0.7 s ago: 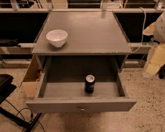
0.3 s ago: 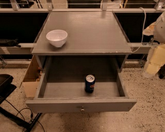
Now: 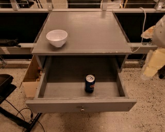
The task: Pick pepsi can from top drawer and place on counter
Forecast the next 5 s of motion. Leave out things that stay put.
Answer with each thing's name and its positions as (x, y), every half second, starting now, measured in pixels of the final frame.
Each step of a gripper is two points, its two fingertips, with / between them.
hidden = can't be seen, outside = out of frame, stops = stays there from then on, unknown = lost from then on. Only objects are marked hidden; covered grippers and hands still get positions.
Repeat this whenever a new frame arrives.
blue pepsi can: (90, 84) (90, 84) (90, 84) (90, 84) (90, 84) (90, 84) (90, 84) (90, 84) (89, 83) (89, 78) (90, 64)
robot gripper: (144, 78)/(142, 36) (129, 88)/(130, 52) (117, 89)/(120, 57) (113, 88)/(116, 57) (107, 89)/(110, 59) (100, 89)/(104, 62) (93, 90)/(97, 65) (87, 92)/(91, 68) (84, 89)/(86, 72) (82, 82)/(84, 68) (82, 67)/(84, 53)

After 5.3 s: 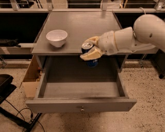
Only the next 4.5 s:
blue pepsi can: (90, 55) (79, 33) (71, 16) (72, 16) (76, 19) (79, 22) (80, 23) (80, 23) stops
robot gripper: (81, 57)/(84, 43) (70, 34)/(75, 20) (62, 15)/(68, 3) (64, 15)/(69, 4) (68, 18)/(73, 8) (72, 21)/(77, 12) (73, 22)/(78, 13) (73, 22)/(78, 13) (72, 23)/(79, 12) (71, 26)/(82, 9)

